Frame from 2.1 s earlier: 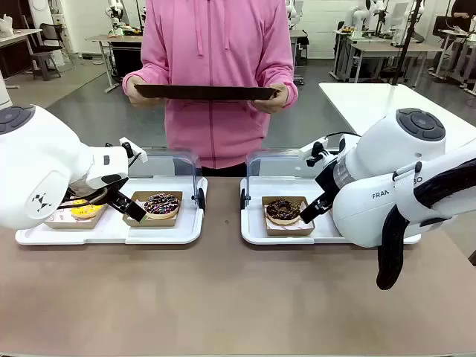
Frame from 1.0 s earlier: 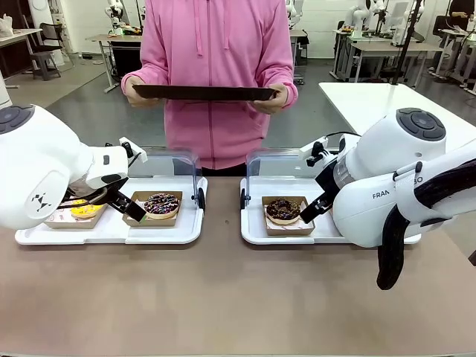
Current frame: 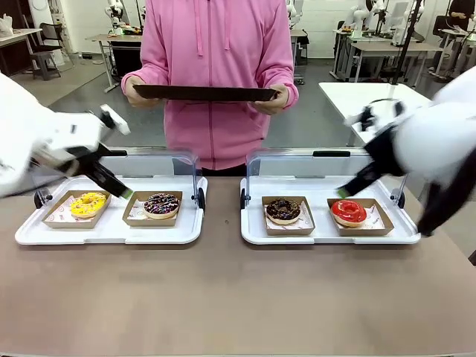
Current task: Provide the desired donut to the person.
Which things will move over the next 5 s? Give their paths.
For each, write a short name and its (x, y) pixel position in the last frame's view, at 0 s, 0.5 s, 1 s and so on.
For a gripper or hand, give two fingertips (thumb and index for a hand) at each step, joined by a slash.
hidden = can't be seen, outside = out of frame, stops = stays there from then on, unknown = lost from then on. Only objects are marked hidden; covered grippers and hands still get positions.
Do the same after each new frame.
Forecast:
dark brown serving tray: (206, 93) (206, 94) (205, 94) (205, 93) (206, 93) (207, 93) (208, 94) (214, 95) (206, 95) (191, 96) (188, 95)
hand on the left: (145, 84)/(161, 100) (145, 85)/(160, 101) (145, 85)/(160, 101) (145, 84)/(160, 101) (146, 84)/(161, 100) (147, 84)/(162, 100) (149, 85)/(164, 101) (156, 87)/(173, 103) (154, 87)/(168, 102) (140, 87)/(153, 103) (137, 86)/(151, 101)
hand on the right: (269, 87)/(254, 103) (269, 87)/(254, 103) (269, 87)/(254, 103) (269, 86)/(254, 102) (269, 86)/(254, 102) (270, 86)/(256, 102) (271, 87)/(257, 103) (275, 89)/(262, 106) (329, 133)/(352, 141) (343, 140)/(366, 150) (343, 140)/(366, 150)
robot's left gripper: (130, 195)/(110, 176) (40, 169)/(33, 147) outside outside stops
robot's right gripper: (360, 179)/(339, 195) (428, 166)/(417, 188) (434, 152)/(423, 174) (433, 149)/(421, 169) (432, 145)/(421, 164) (432, 141)/(420, 160) stops

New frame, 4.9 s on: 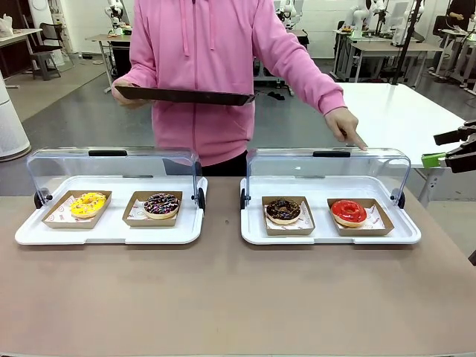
red glazed donut in cardboard box: (359, 216) (359, 216) (359, 216) (359, 216) (359, 216) (359, 216) (359, 216) (359, 216) (360, 212) (366, 202) (381, 187)
dark brown serving tray: (185, 95) (200, 94) (207, 93) (211, 92) (211, 93) stops
hand on the left: (135, 86)/(149, 101) (147, 87)/(161, 101) (154, 86)/(169, 100) (159, 85)/(174, 100) (160, 86)/(174, 100) stops
hand on the right: (343, 140)/(366, 150) (341, 141)/(366, 150) (342, 141)/(366, 150) (343, 140)/(366, 150) (343, 140)/(366, 150) (343, 139)/(366, 150) (343, 139)/(367, 150) (343, 139)/(367, 150) (344, 139)/(367, 150) (339, 136)/(359, 147) (315, 119)/(322, 132)
robot's right gripper: (434, 141)/(423, 161) (434, 141)/(423, 161) (411, 146)/(403, 171) (373, 194)/(378, 223) (377, 206)/(385, 234) (381, 205)/(388, 232) (380, 215)/(385, 232) (379, 221)/(381, 231) (379, 229)/(379, 229) (389, 215)/(389, 215) (419, 208)/(419, 208)

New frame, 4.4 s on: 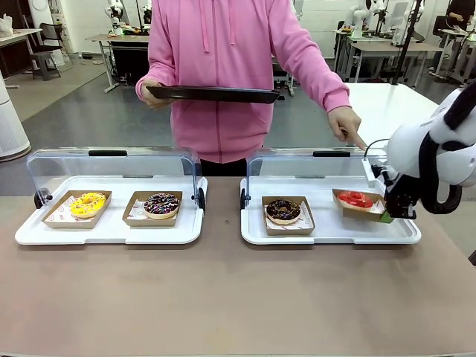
red glazed donut in cardboard box: (363, 205) (378, 190) (393, 174) (405, 163) (405, 163) (405, 163) (405, 163) (405, 163) (405, 163) (405, 163) (378, 129)
dark brown serving tray: (213, 94) (214, 95) (215, 96) (216, 96) (217, 98) (221, 106) (223, 127) (225, 140) stops
hand on the left: (162, 86)/(175, 100) (163, 87)/(175, 101) (163, 88)/(175, 102) (164, 89)/(176, 103) (165, 92)/(173, 103) (164, 106)/(160, 109) (158, 128)/(151, 128) (154, 142)/(146, 139) stops
hand on the right: (344, 140)/(367, 150) (320, 122)/(330, 135) (296, 105)/(293, 120) (277, 91)/(263, 109) (278, 93)/(268, 110) (284, 102)/(285, 118) (295, 121)/(299, 134) (302, 133)/(307, 144) stops
robot's right gripper: (385, 218)/(385, 219) (410, 211)/(410, 212) (442, 184)/(443, 184) (441, 183)/(441, 184) (439, 183)/(440, 184) (439, 183)/(440, 184) (439, 183)/(439, 184) (439, 183)/(439, 184) (439, 183)/(439, 184) (439, 183)/(439, 184) (426, 158)/(426, 158)

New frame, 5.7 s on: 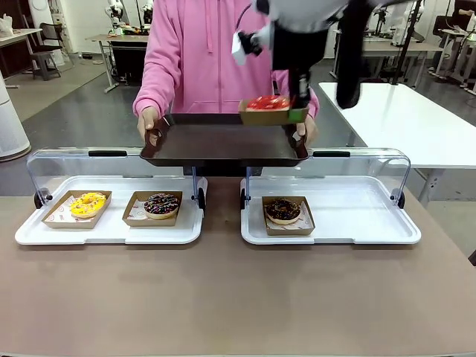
red glazed donut in cardboard box: (273, 111) (254, 127) (260, 130) (260, 136) (260, 136) (260, 136) (257, 130) (253, 121) (249, 112) (249, 108) (250, 108)
dark brown serving tray: (225, 140) (225, 140) (225, 140) (225, 140) (225, 140) (225, 140) (224, 133) (221, 123) (218, 114) stops
hand on the left: (154, 143)/(146, 139) (154, 143)/(146, 139) (154, 143)/(146, 139) (154, 143)/(146, 139) (154, 143)/(146, 139) (154, 143)/(146, 139) (157, 136)/(148, 134) (160, 124)/(151, 126) (162, 113)/(153, 118) (164, 109)/(154, 116) (164, 109)/(155, 115)
hand on the right: (301, 134)/(307, 144) (301, 134)/(307, 144) (301, 134)/(307, 144) (301, 134)/(307, 144) (301, 134)/(307, 144) (301, 134)/(307, 144) (296, 128)/(303, 138) (286, 118)/(295, 130) (275, 108)/(288, 123) stops
robot's right gripper: (292, 119)/(292, 120) (274, 137)/(274, 137) (278, 141)/(278, 141) (277, 139)/(277, 149) (277, 134)/(278, 149) (277, 124)/(282, 147) (283, 122)/(288, 143) (279, 121)/(284, 143) (279, 121)/(284, 143) (279, 121)/(284, 143) (294, 119)/(300, 139)

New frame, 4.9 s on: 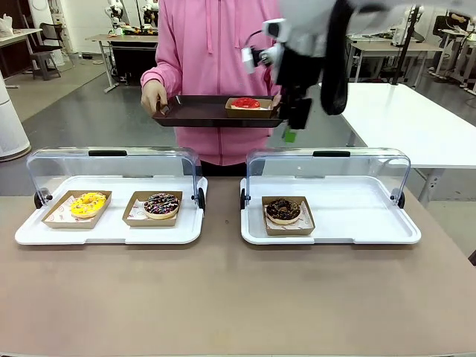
red glazed donut in cardboard box: (250, 108) (249, 108) (247, 107) (247, 106) (246, 105) (247, 103) (244, 103) (243, 104) (234, 104) (223, 101) (224, 100)
dark brown serving tray: (219, 111) (219, 111) (218, 111) (217, 110) (216, 109) (217, 108) (215, 108) (214, 107) (206, 106) (196, 104) (196, 103)
hand on the left: (164, 109)/(155, 115) (164, 109)/(155, 115) (163, 108)/(154, 115) (163, 108)/(152, 115) (162, 106)/(152, 114) (163, 105)/(153, 112) (161, 103)/(151, 111) (159, 104)/(150, 110) (150, 103)/(144, 109) (139, 101)/(133, 106) (139, 100)/(132, 106)
hand on the right: (273, 105)/(286, 120) (272, 105)/(286, 120) (270, 104)/(285, 120) (270, 103)/(284, 119) (269, 102)/(283, 118) (270, 100)/(283, 116) (266, 100)/(280, 116) (268, 104)/(280, 119) (276, 122)/(283, 134) (271, 136)/(281, 150) (273, 135)/(281, 150)
robot's right gripper: (283, 119)/(287, 141) (382, 139)/(388, 159) (414, 161)/(406, 181) (419, 154)/(408, 173) (423, 133)/(408, 153) (416, 128)/(402, 149) stops

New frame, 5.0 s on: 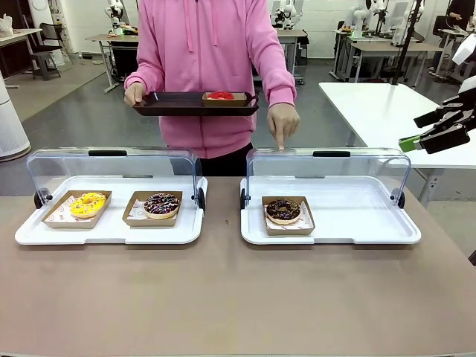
red glazed donut in cardboard box: (224, 100) (236, 98) (239, 98) (238, 98) (239, 98) stops
dark brown serving tray: (196, 103) (206, 102) (209, 101) stops
hand on the left: (139, 100)/(132, 106) (151, 99)/(145, 104) (155, 97)/(148, 103) (154, 97)/(148, 103) (154, 97)/(148, 103) (156, 97)/(149, 103) stops
robot's right gripper: (416, 125)/(401, 146) (416, 125)/(401, 146) (414, 124)/(399, 146) (318, 124)/(308, 154) (294, 171)/(294, 201) (295, 201)/(300, 229) (299, 205)/(305, 231) (301, 210)/(305, 232) (304, 222)/(305, 227) (303, 228)/(304, 230) (304, 223)/(304, 223)

